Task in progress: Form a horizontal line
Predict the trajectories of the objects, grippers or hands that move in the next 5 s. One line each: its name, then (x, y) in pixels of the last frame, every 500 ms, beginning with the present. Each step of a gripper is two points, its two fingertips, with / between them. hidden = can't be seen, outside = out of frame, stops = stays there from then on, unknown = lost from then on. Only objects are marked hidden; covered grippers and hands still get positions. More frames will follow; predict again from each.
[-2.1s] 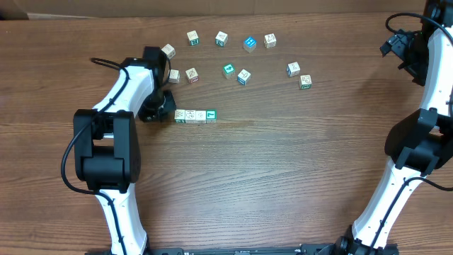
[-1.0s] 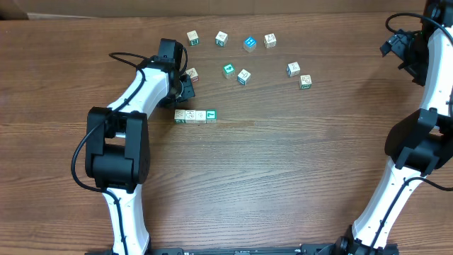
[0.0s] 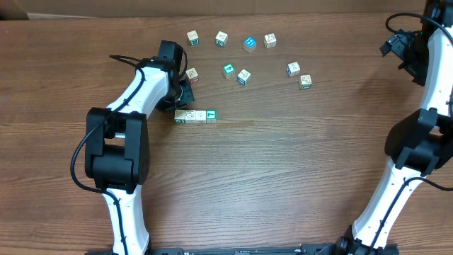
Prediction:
robot's left gripper: (181, 105)/(181, 105) (181, 107)/(181, 107) (181, 106)/(181, 106) (171, 103)/(171, 102) (167, 112)/(167, 112) (169, 113)/(169, 113) (171, 114)/(172, 114) (175, 114)/(175, 114) (171, 114)/(176, 113) (154, 112)/(166, 108) (139, 115)/(168, 105)

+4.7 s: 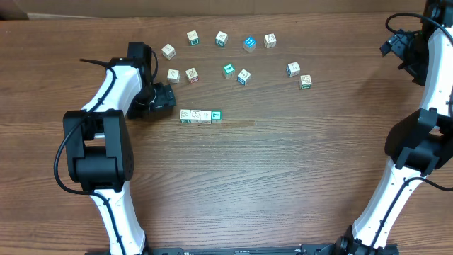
robot's left gripper: (141, 116)/(169, 106) (139, 115)/(168, 105) (139, 115)/(168, 105) (139, 115)/(168, 105) (139, 115)/(168, 105) (129, 116)/(157, 104) (100, 95)/(131, 79) (82, 81)/(117, 62) (98, 130)/(131, 113) (125, 207)/(156, 190) (126, 194)/(156, 179)

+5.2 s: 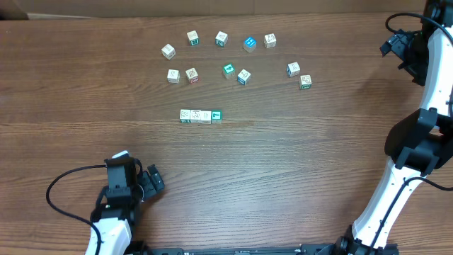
robot's left gripper: (124, 190)/(154, 175) (124, 184)/(153, 169) (128, 183)/(157, 169) (127, 171)/(157, 160) (117, 156)/(151, 149) (114, 150)/(153, 149) stops

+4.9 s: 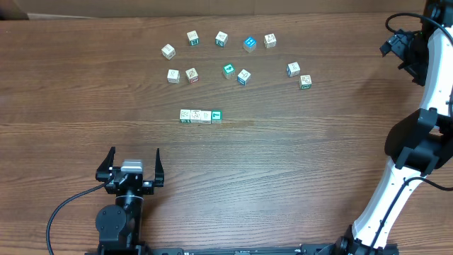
robot's right gripper: (387, 56)/(414, 79) (387, 56)/(414, 79) (380, 67)/(407, 89) (368, 84)/(393, 105) (364, 105)/(388, 127) (355, 133)/(380, 155) (356, 144)/(381, 168) (342, 175)/(370, 198) (329, 176)/(358, 194) (324, 166)/(354, 182) (326, 166)/(356, 182)

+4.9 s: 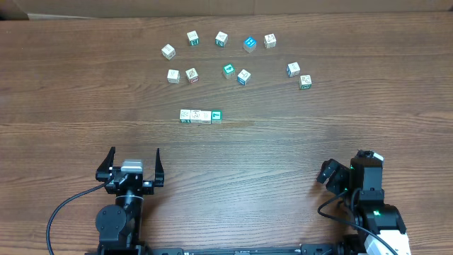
robot's right gripper: (326, 165)/(356, 182) (321, 160)/(352, 171) (307, 157)/(339, 157) (307, 158)/(338, 157) (309, 152)/(342, 149) (313, 146)/(348, 142) (318, 144)/(354, 138) stops

